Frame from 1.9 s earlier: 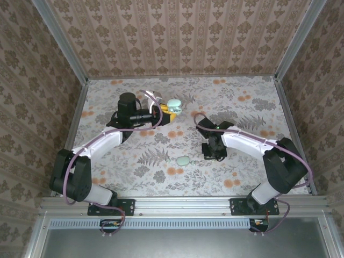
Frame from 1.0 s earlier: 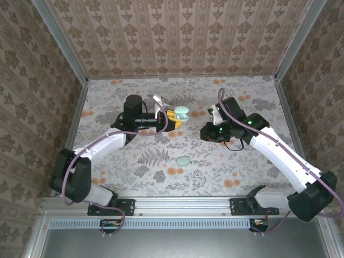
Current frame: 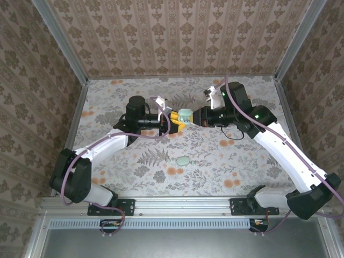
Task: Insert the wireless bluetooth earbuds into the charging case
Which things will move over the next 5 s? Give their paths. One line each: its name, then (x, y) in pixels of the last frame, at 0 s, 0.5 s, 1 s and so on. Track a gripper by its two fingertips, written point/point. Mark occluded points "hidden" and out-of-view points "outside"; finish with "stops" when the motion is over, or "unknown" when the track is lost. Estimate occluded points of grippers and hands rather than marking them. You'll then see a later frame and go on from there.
robot's right gripper: (191, 119)/(193, 119) (189, 117)/(191, 117) (189, 115)/(191, 115) (189, 115)/(190, 115) (187, 115)/(192, 116) (193, 113)/(198, 113) (195, 111)/(202, 113) (192, 108)/(198, 111) (192, 108)/(198, 112) (192, 111)/(198, 114) (196, 114)/(203, 117)

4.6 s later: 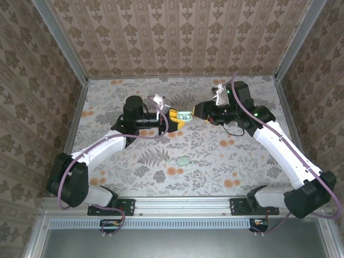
mint green charging case: (184, 116) (184, 115) (184, 114) (183, 113) (179, 112) (175, 111) (161, 118) (161, 122) stops
robot's left gripper: (184, 118)/(184, 123) (185, 119)/(186, 124) (185, 117)/(186, 122) (184, 113)/(185, 118) (179, 112)/(184, 124) (151, 111)/(162, 121) (143, 117)/(155, 126) (144, 117)/(155, 125) (142, 118)/(154, 126) (162, 133)/(170, 145) (179, 152)/(182, 167)
robot's right gripper: (192, 113)/(198, 116) (195, 113)/(202, 117) (188, 115)/(194, 122) (184, 111)/(186, 115) (182, 110)/(184, 113) (175, 108)/(178, 111) (159, 116)/(162, 118) (160, 120)/(165, 123) (168, 117)/(176, 120) (189, 142)/(198, 143) (203, 144)/(213, 146)

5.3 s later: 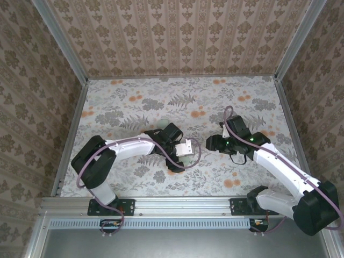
mint green charging case: (183, 161) (183, 161) (185, 160) (183, 144) (185, 142) (186, 140) (186, 138) (184, 128) (181, 120) (180, 118) (180, 117)
robot's left gripper: (181, 154)/(183, 168) (183, 157)/(184, 169) (183, 159)/(183, 165) (182, 142)/(183, 148) (186, 142)/(186, 148) (187, 140)/(188, 147) (185, 133)/(188, 146) (172, 120)/(177, 135) (178, 116)/(181, 129) (179, 116)/(181, 124) (180, 116)/(181, 122)
robot's right gripper: (208, 145)/(218, 147) (209, 143)/(219, 145) (210, 141)/(219, 145) (202, 139)/(210, 144) (189, 140)/(198, 144) (185, 140)/(192, 144) (186, 139)/(188, 141) (185, 123)/(186, 126) (183, 116)/(183, 120) stops

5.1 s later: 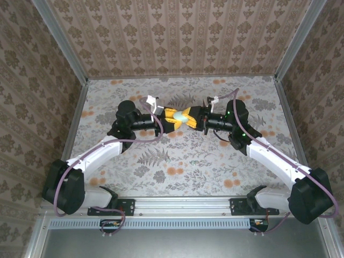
mint green charging case: (181, 117) (180, 118) (175, 123) (174, 127) (174, 127) (174, 128) (174, 128) (174, 127) (174, 126) (175, 127) (176, 129)
robot's left gripper: (180, 116)/(181, 122) (179, 117)/(180, 122) (173, 124)/(173, 129) (172, 126)/(172, 132) (172, 127)/(172, 132) (172, 127)/(172, 133) (172, 127)/(172, 132) (173, 127)/(173, 132) (173, 126)/(173, 131) (174, 128)/(174, 133) (174, 129)/(174, 134)
robot's right gripper: (183, 114)/(183, 118) (187, 111)/(190, 119) (187, 125)/(195, 119) (177, 135)/(183, 126) (177, 132)/(181, 126) (181, 120)/(188, 116) (177, 128)/(184, 121) (174, 130)/(178, 124) (176, 124)/(182, 119) (182, 114)/(190, 111) (186, 112)/(196, 110)

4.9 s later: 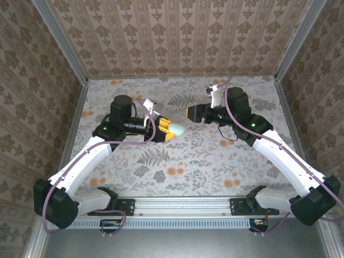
mint green charging case: (176, 129) (176, 128) (176, 127) (176, 124) (177, 123) stops
robot's left gripper: (174, 129)/(174, 134) (175, 128)/(174, 133) (175, 127)/(174, 132) (174, 127)/(174, 132) (174, 126)/(174, 131) (176, 124)/(176, 129) (175, 122)/(176, 127) stops
robot's right gripper: (186, 110)/(196, 109) (182, 129)/(191, 120) (177, 133)/(187, 123) (179, 124)/(190, 116) (181, 120)/(193, 115) (182, 118)/(193, 116) (182, 116)/(193, 116) (181, 115)/(191, 115) (181, 113)/(191, 113) (180, 110)/(191, 110) (181, 107)/(191, 107)

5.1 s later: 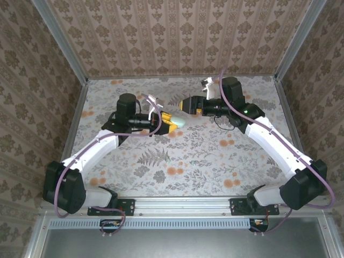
robot's left gripper: (175, 122)/(176, 126) (175, 121)/(175, 125) (174, 121)/(175, 124) (174, 121)/(174, 125) (175, 122)/(175, 126) (175, 124)/(174, 129) (175, 119)/(174, 132) (176, 119)/(176, 133) (176, 125)/(175, 131) (176, 125)/(175, 130) (173, 122)/(173, 127)
robot's right gripper: (180, 105)/(191, 106) (179, 118)/(189, 114) (178, 123)/(189, 118) (180, 115)/(191, 112) (177, 113)/(182, 112) (178, 115)/(179, 114) (180, 116)/(181, 114) (179, 116)/(180, 115) (179, 116)/(180, 115) (177, 120)/(181, 113) (175, 115)/(183, 106)

